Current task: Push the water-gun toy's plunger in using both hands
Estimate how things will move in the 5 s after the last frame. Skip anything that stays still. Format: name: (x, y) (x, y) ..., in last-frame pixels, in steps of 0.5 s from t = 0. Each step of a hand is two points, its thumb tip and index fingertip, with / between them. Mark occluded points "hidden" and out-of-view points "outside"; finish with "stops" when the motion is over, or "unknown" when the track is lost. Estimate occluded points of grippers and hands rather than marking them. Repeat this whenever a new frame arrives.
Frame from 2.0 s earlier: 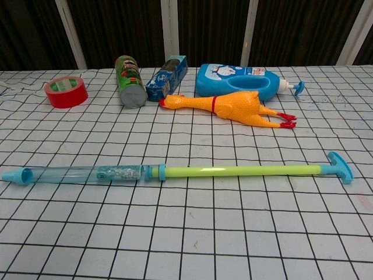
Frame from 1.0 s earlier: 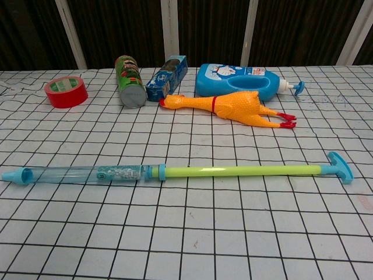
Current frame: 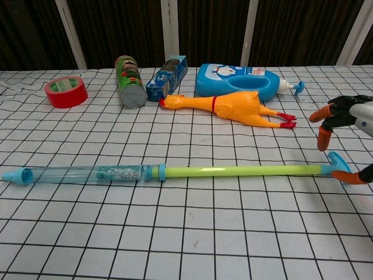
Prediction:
left robot hand: outside outside outside outside outside outside outside (1, 171)/(13, 137) (25, 181)/(29, 152) (36, 185)/(33, 164) (39, 179)/(31, 164)
right robot hand: (333, 174)/(322, 149) (305, 175)/(297, 155) (313, 172)/(307, 154) (319, 175)/(313, 160) (322, 176)/(318, 163) (322, 174)/(319, 161) (322, 172)/(320, 159) (324, 172)/(322, 159) (327, 173)/(324, 160) stops

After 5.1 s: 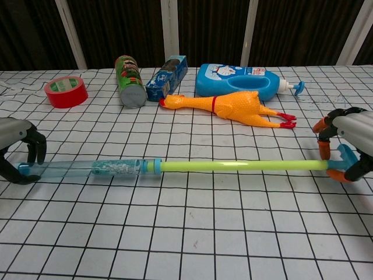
blue and green water gun: (178, 167) (178, 156) (180, 149) (182, 150) (183, 151) (181, 152) (180, 154) (180, 157) (178, 164) (176, 175) (175, 177)
left robot hand: (39, 177)/(31, 164) (38, 166)/(29, 152) (44, 156)/(36, 141) (63, 158)/(54, 143) (76, 158)/(67, 143) (83, 159)/(74, 144) (86, 162)/(77, 146) (88, 164)/(79, 148) (83, 167)/(83, 143) (72, 171)/(87, 133) (14, 149)/(30, 98)
right robot hand: (328, 171)/(325, 159) (324, 164)/(321, 150) (314, 159)/(310, 145) (303, 160)/(299, 145) (288, 161)/(285, 145) (274, 163)/(272, 147) (268, 165)/(266, 149) (268, 168)/(265, 152) (277, 168)/(265, 140) (293, 166)/(266, 119) (343, 159)/(315, 97)

